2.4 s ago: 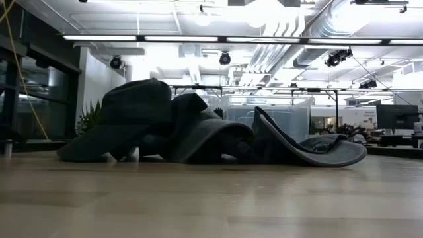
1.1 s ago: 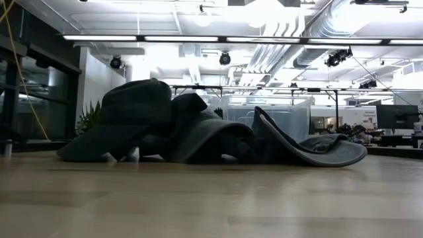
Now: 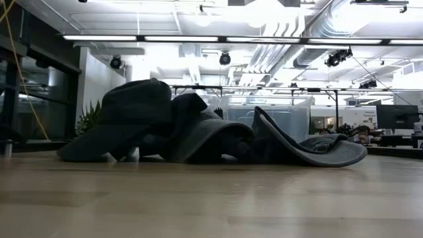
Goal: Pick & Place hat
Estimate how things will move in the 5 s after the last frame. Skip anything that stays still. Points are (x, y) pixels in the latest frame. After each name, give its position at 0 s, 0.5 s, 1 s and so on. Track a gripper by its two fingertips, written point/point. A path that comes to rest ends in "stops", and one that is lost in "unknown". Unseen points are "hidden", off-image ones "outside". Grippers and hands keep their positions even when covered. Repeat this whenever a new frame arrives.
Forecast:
dark baseball cap: (122, 120) (122, 120) (122, 120) (122, 120) (122, 120) (122, 120) (122, 120) (122, 121) (122, 119) (122, 104) (125, 83)
robot's left gripper: outside outside (128, 28)/(133, 22) (119, 40)/(125, 31) (121, 65)/(123, 59) (127, 84)/(126, 87) (133, 82)/(131, 83) (134, 88)/(133, 91) (136, 88)/(136, 88) (135, 67)/(135, 67) (136, 48)/(136, 48)
robot's right gripper: outside outside (310, 9)/(310, 12) (284, 16)/(287, 25) (285, 28)/(286, 36) (290, 33)/(289, 41) (291, 33)/(289, 40) (291, 32)/(289, 40) (291, 32)/(289, 40) (291, 31)/(289, 40) (288, 22)/(286, 33)

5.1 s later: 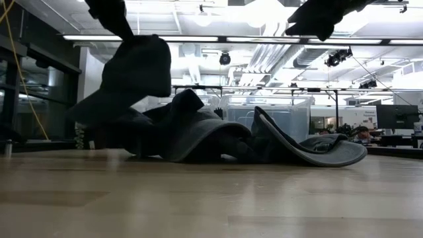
dark baseball cap: (126, 79) (135, 67) (157, 55) (171, 43) (173, 45) (176, 50) (178, 49) (178, 48) (178, 47) (180, 44) (186, 59)
robot's left gripper: (136, 45)/(136, 45) (136, 31)/(136, 31) (150, 19)/(150, 19) (161, 6)/(161, 6) (166, 11)/(166, 11) (170, 17)/(170, 17) (173, 14)/(173, 14) stops
robot's right gripper: (288, 21)/(286, 32) (287, 18)/(285, 30) (272, 18)/(271, 30) (243, 16)/(244, 28) outside/(225, 8) outside/(208, 9) (202, 1)/(201, 21) (202, 7)/(200, 24) (201, 10)/(199, 23) (199, 14)/(199, 15) (199, 15)/(199, 15)

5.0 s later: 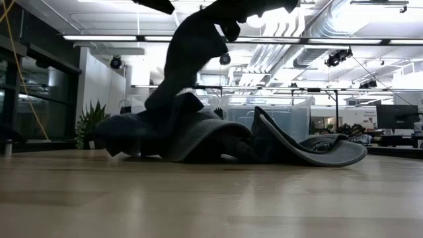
dark baseball cap: (186, 59) (200, 48) (215, 33) (221, 26) (217, 19) (217, 15) (217, 12) (217, 10) (222, 10) (235, 9) (235, 9)
robot's left gripper: (172, 14)/(174, 12) (153, 20)/(158, 14) (168, 43)/(175, 33) (174, 59)/(177, 41) (185, 62)/(187, 42) (189, 59)/(189, 39) (194, 49)/(193, 29) (195, 49)/(194, 29) (197, 45)/(196, 24) (222, 38)/(221, 16) (223, 39)/(222, 17)
robot's right gripper: (199, 15)/(199, 15) (207, 5)/(207, 5) outside outside outside outside outside outside outside outside outside

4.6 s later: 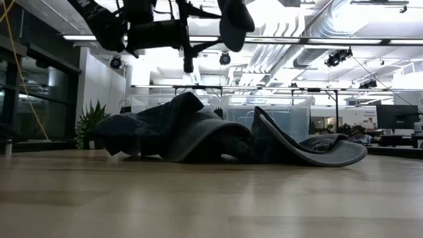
dark baseball cap: (237, 9) (235, 9) (232, 8) (230, 8) (230, 10) (230, 12) (227, 22) (215, 56) (200, 75) (191, 81) (185, 82)
robot's left gripper: (223, 39)/(222, 17) (223, 39)/(222, 18) (222, 22)/(218, 1) (225, 3)/outside (225, 4)/(225, 2) (224, 8)/(224, 8) (215, 31)/(215, 31) (201, 46)/(201, 46) (179, 70)/(179, 69) (170, 84)/(170, 84) (166, 73)/(166, 72)
robot's right gripper: outside outside outside outside outside outside outside outside outside/(258, 1) (255, 2)/(260, 5) (254, 4)/(259, 7)

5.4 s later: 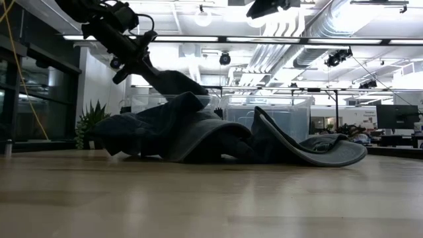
dark baseball cap: (176, 85) (166, 93) (161, 96) (157, 96) (157, 96) (157, 95) (157, 95) (157, 95) (157, 95) (157, 97) (157, 99)
robot's left gripper: (158, 79)/(158, 79) (152, 88)/(152, 88) (147, 92)/(147, 92) (145, 93)/(149, 91) (145, 88)/(154, 81) (143, 72)/(153, 66) (148, 65)/(153, 61) (161, 47)/(161, 47) (174, 72)/(174, 72) (167, 76)/(167, 76) (163, 83)/(163, 83)

